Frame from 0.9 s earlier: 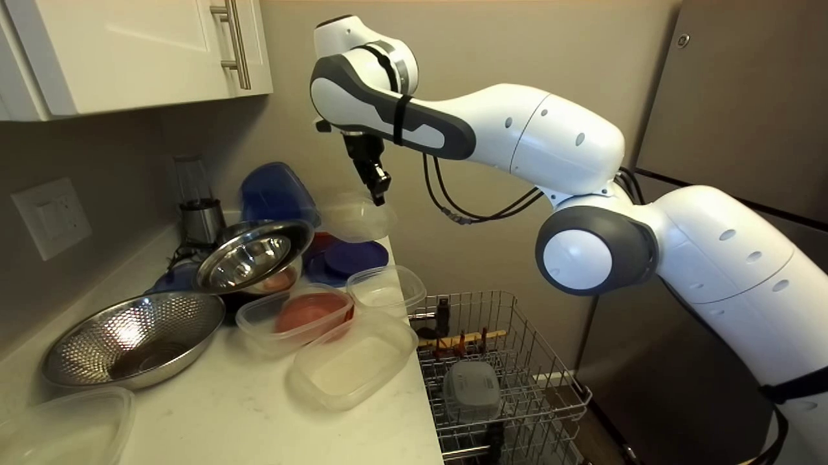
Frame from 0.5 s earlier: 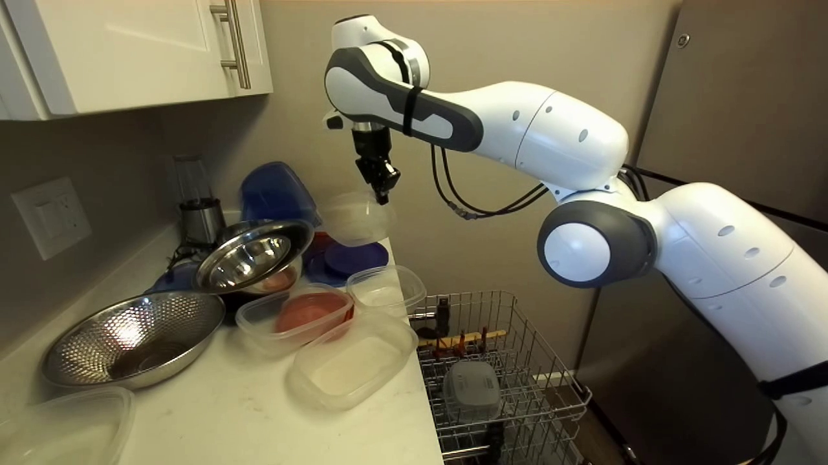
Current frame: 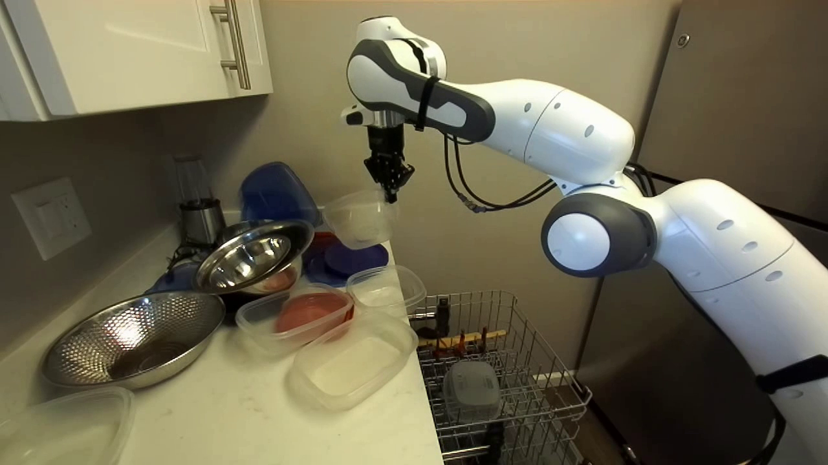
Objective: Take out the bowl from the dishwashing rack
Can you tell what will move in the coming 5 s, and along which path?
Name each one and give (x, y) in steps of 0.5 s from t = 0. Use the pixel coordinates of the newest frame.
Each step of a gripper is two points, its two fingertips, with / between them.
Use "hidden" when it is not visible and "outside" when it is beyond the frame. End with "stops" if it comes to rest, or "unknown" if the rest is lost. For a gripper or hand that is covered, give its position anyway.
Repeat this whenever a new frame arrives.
clear plastic bowl: (361, 218) (356, 223) (355, 223) (349, 213) (344, 216) (340, 226) (336, 236) (341, 244) (345, 251) stops
gripper: (392, 200)/(394, 201) (390, 205)/(392, 206) (387, 208)/(389, 209) (377, 194)/(379, 195) (378, 203)/(379, 205) (366, 214)/(368, 215) (360, 217)/(366, 221) (357, 202)/(375, 214) (365, 178)/(389, 194) (377, 175)/(400, 189) (377, 176)/(400, 190)

